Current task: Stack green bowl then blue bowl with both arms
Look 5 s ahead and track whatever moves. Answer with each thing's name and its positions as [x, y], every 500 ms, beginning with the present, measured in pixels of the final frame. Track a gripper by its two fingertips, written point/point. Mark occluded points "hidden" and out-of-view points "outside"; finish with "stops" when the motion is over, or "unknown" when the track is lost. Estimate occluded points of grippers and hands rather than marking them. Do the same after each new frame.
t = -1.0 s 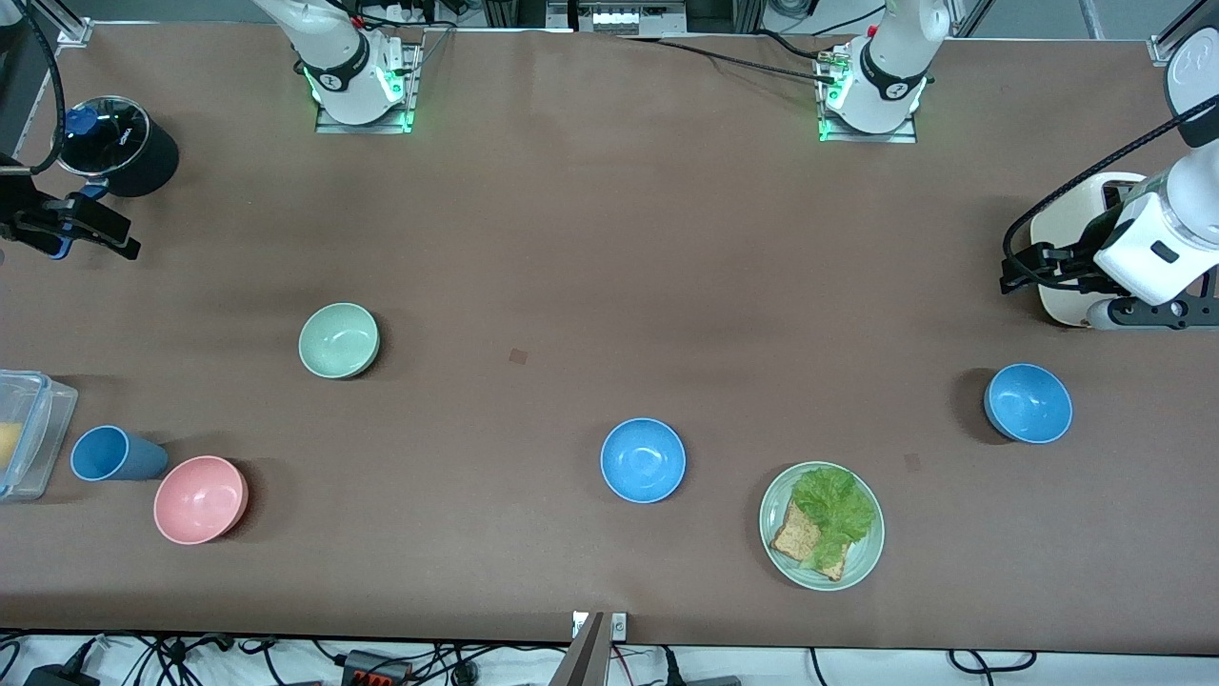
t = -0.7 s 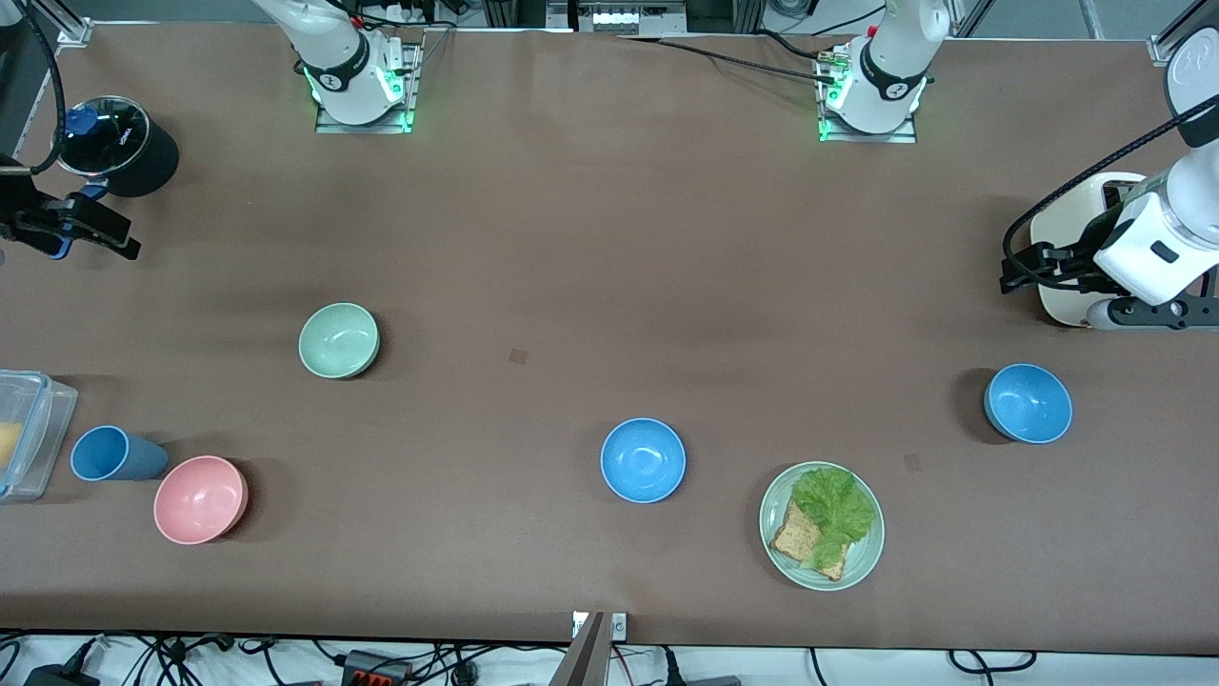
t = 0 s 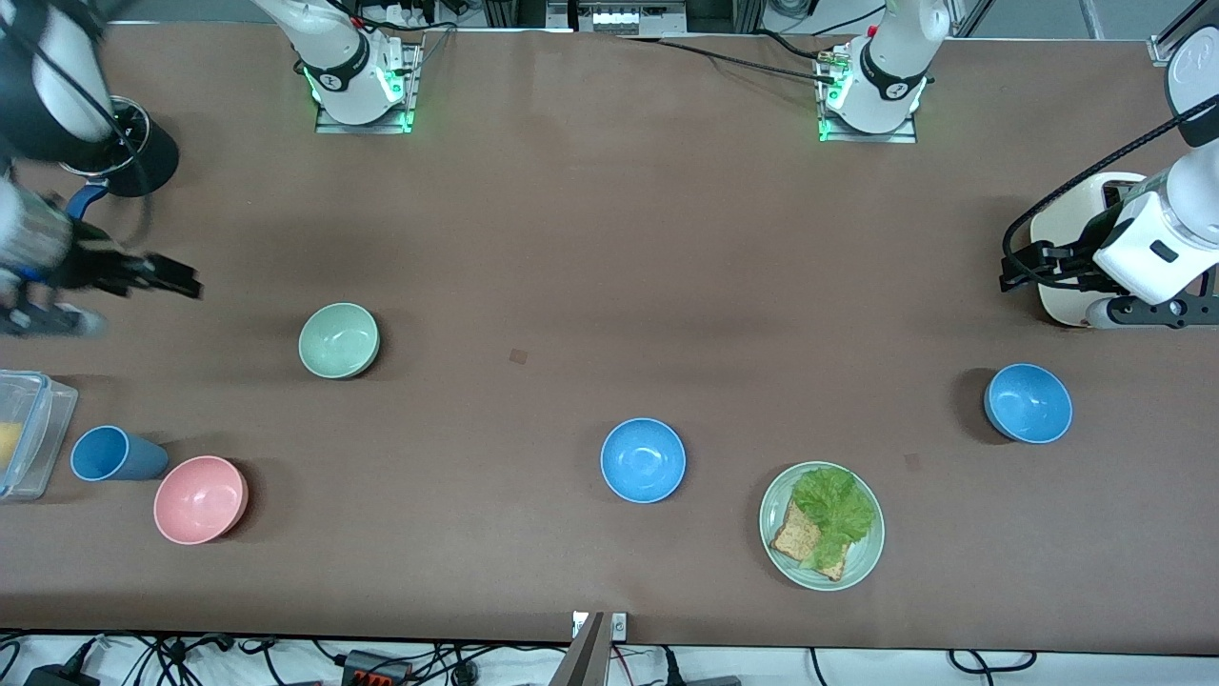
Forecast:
green bowl: [339, 341] [339, 341] [339, 341] [336, 341] [369, 342] [481, 323] [590, 292] [611, 285] stops
robot's left gripper: [1005, 286]/[1076, 286] [1003, 284]/[1075, 284] [1003, 284]/[1075, 284] [1003, 284]/[1075, 284] [1004, 284]/[1075, 284] [1004, 284]/[1075, 284] [998, 292]/[1067, 292] [1031, 348]/[1092, 344] [1042, 398]/[1096, 403] [1042, 406]/[1091, 416] [1038, 406]/[1063, 412]
robot's right gripper: [130, 290]/[195, 292] [239, 343]/[291, 343] [271, 347]/[318, 347] [296, 340]/[307, 340] [317, 343]/[319, 343] [445, 324]/[447, 323] [557, 288]/[559, 288] [574, 284]/[576, 284] [561, 300]/[599, 303] [404, 335]/[463, 350] [293, 344]/[358, 359]

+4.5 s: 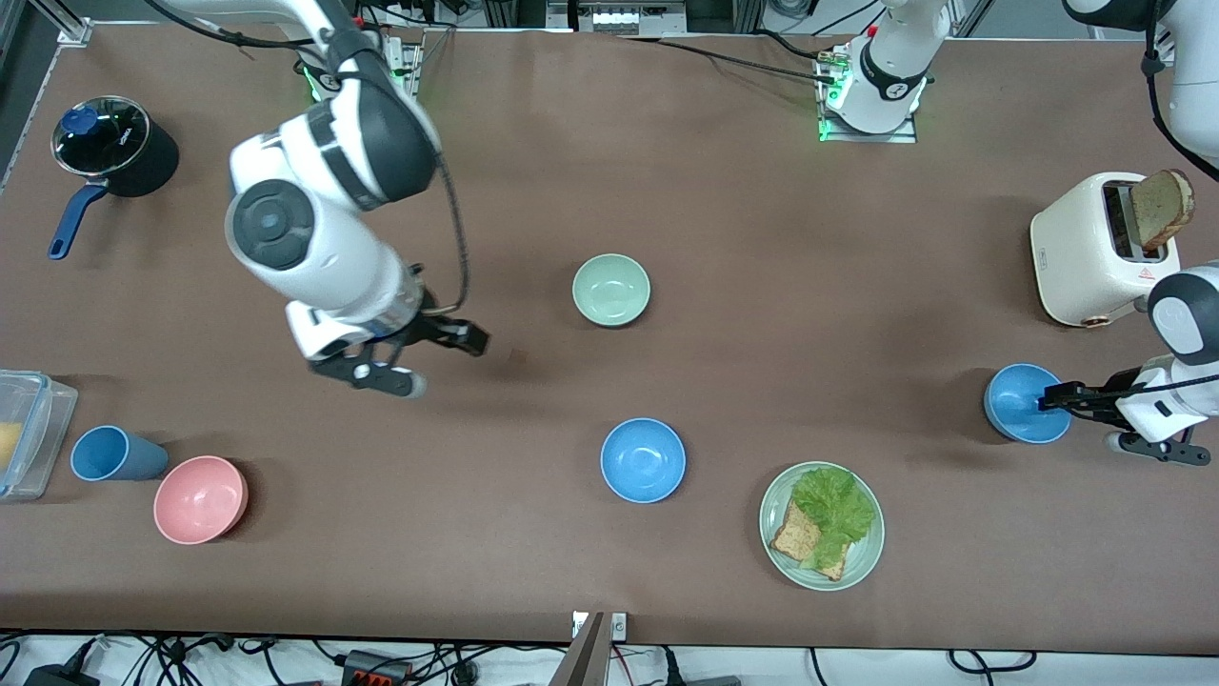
blue bowl: [1029, 404] [1015, 401] [1002, 398] [950, 377] [822, 338] [691, 310] [631, 291] [617, 290] stops
robot's left gripper: [1042, 406]/[1092, 416] [1037, 406]/[1064, 412] [1045, 410]/[1048, 411] [998, 388]/[1000, 388] [856, 335]/[858, 335] [714, 295]/[717, 294] [659, 274]/[662, 273] [650, 278]/[652, 278] [645, 270]/[647, 269] [650, 290]/[675, 279] [702, 319]/[738, 304]
robot's right gripper: [411, 334]/[470, 349] [299, 343]/[365, 358] [151, 344]/[218, 360] [53, 321]/[129, 330] [52, 291]/[128, 297] [69, 261]/[143, 267] [72, 253]/[146, 258] stops

